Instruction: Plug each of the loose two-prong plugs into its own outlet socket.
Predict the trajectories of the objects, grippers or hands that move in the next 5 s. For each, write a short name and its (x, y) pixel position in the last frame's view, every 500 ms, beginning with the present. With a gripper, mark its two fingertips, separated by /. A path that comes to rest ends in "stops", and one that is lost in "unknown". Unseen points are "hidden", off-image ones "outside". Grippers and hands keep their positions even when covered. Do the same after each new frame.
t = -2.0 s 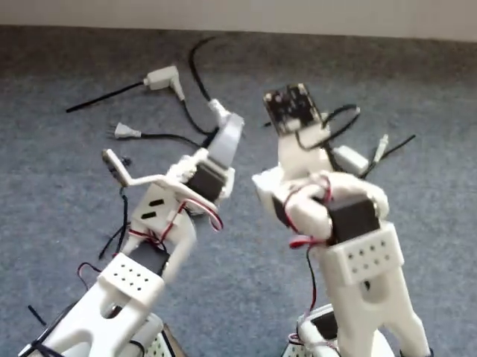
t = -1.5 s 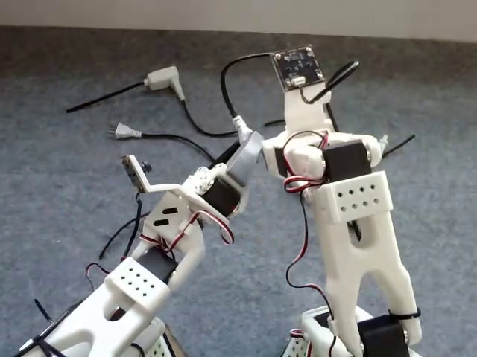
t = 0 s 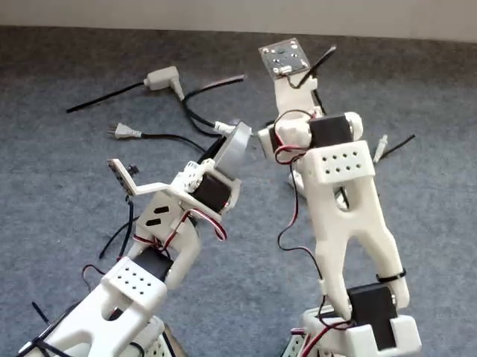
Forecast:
white two-prong plug with black cord: (231, 130) (229, 129) (228, 128) (229, 128) (237, 132) (224, 121) (222, 120) (229, 125) (192, 100) (212, 109) (217, 123)
left gripper: (245, 124)/(231, 132) (244, 123)/(230, 132) (243, 121)/(228, 131) (245, 121)/(230, 131) (253, 125)/(237, 134) (237, 112)/(227, 126) (235, 111)/(227, 125) (244, 118)/(234, 130) (203, 90)/(198, 105) (222, 100)/(216, 115) (230, 114)/(223, 128)
right gripper: (287, 149)/(322, 140) (284, 150)/(318, 140) (280, 151)/(315, 140) (282, 149)/(317, 139) (300, 139)/(335, 135) (288, 145)/(324, 139) (286, 142)/(322, 138) (290, 134)/(326, 133) (291, 143)/(326, 143) (262, 152)/(297, 140) (262, 151)/(297, 137)

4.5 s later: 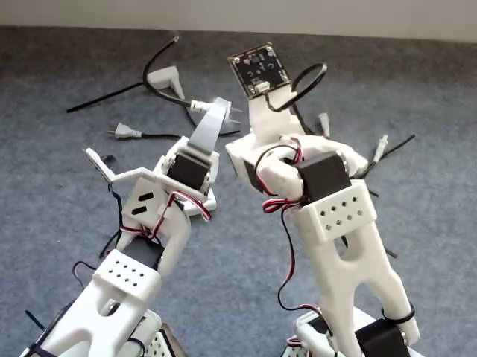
white two-prong plug with black cord: (212, 109) (217, 123) (236, 128) (260, 146) hidden hidden hidden hidden hidden hidden hidden
left gripper: (222, 100)/(216, 115) (230, 114)/(223, 128) (242, 123)/(232, 132) (271, 145)/(258, 148) (252, 136)/(239, 135) (221, 119)/(208, 114) (220, 143)/(207, 138) (218, 167)/(205, 163) (216, 186)/(204, 183) stops
right gripper: (262, 152)/(297, 140) (262, 151)/(297, 137) (277, 145)/(312, 132) (304, 123)/(339, 116) (339, 139)/(374, 140) (376, 165)/(410, 175) (361, 197)/(393, 205) (345, 229)/(376, 234) (333, 254)/(363, 258) stops

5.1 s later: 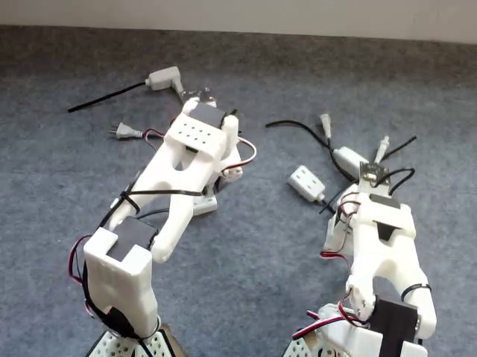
white two-prong plug with black cord: hidden hidden hidden hidden hidden hidden hidden hidden (199, 202) (196, 192) (192, 174)
white outlet socket with black cord: (197, 204) (198, 203) (200, 202) (198, 203) (198, 203) (198, 203) (197, 205) (192, 210) (187, 209) (185, 203) (184, 189)
left gripper: (217, 190)/(205, 186) (220, 190)/(207, 186) (222, 191)/(209, 187) (219, 191)/(207, 187) (218, 191)/(206, 187) (220, 191)/(207, 187) (217, 194)/(205, 190) (213, 202)/(198, 198) (208, 202)/(192, 199) (205, 196)/(187, 190) (195, 182)/(177, 167)

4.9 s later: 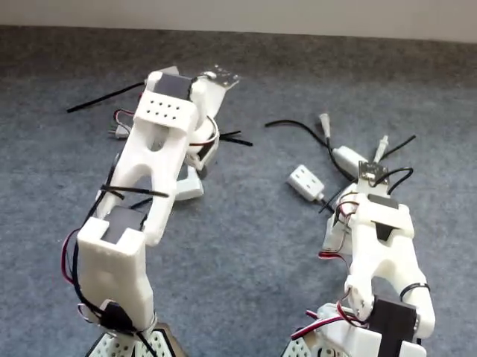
white two-prong plug with black cord: (192, 174) (193, 173) (193, 172) (194, 155) (194, 116) (194, 77) (193, 61) stops
white outlet socket with black cord: (184, 189) (184, 188) (185, 187) (186, 171) (190, 132) (194, 94) (194, 78) stops
left gripper: (196, 181)/(177, 167) (191, 189)/(175, 171) (187, 197)/(173, 175) (186, 187)/(173, 162) (191, 147)/(176, 125) (196, 108)/(180, 87) (152, 74)/(129, 59) (75, 45)/(43, 38) (61, 93)/(31, 92) (64, 119)/(36, 120) (66, 122)/(37, 123)
right gripper: (335, 251)/(365, 256) (335, 251)/(365, 256) (335, 251)/(365, 256) (335, 251)/(365, 256) (335, 251)/(365, 256) (335, 251)/(365, 256) (335, 251)/(365, 256) (335, 251)/(365, 255) (324, 235)/(352, 225) (310, 210)/(333, 187) (300, 198)/(322, 176)

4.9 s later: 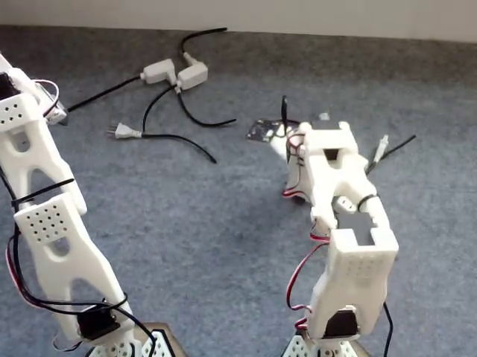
white outlet socket with black cord: hidden hidden (268, 173) (225, 194) (220, 196) stops
left gripper: (66, 122)/(37, 123) (66, 122)/(37, 123) (67, 125)/(39, 125) (71, 139)/(45, 131) (80, 135)/(55, 121) (113, 141)/(96, 118) (132, 146)/(122, 120) (130, 145)/(124, 120) (123, 142)/(122, 122) (121, 139)/(121, 122) (120, 138)/(121, 122)
right gripper: (298, 202)/(320, 176) (297, 185)/(318, 173) (254, 171)/(280, 173) (212, 187)/(236, 198) (198, 152)/(231, 158) (205, 137)/(241, 136) (212, 140)/(246, 137) (212, 140)/(246, 137) (213, 152)/(246, 149) (214, 156)/(247, 153) (213, 147)/(247, 143)

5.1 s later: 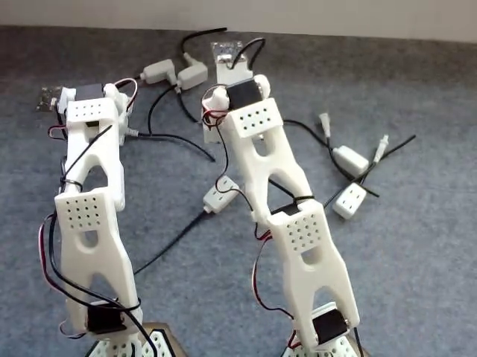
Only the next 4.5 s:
white two-prong plug with black cord: (123, 130) (155, 85) (194, 49) (253, 113) (244, 161) (231, 187) (221, 225) hidden hidden hidden
left gripper: (120, 138)/(121, 122) (159, 84)/(148, 76) (209, 53)/(184, 44) (275, 124)/(242, 98) (264, 174)/(231, 148) (242, 196)/(222, 179) (225, 238)/(211, 225) (214, 264)/(201, 252) (216, 265)/(203, 253) (219, 268)/(206, 257)
right gripper: (213, 144)/(247, 141) (266, 94)/(305, 92) (338, 58)/(381, 62) (417, 44)/(461, 54) (468, 142)/(476, 159) (440, 199)/(476, 222) (401, 213)/(474, 240) (383, 219)/(463, 233) (382, 222)/(463, 237) (382, 222)/(463, 237)

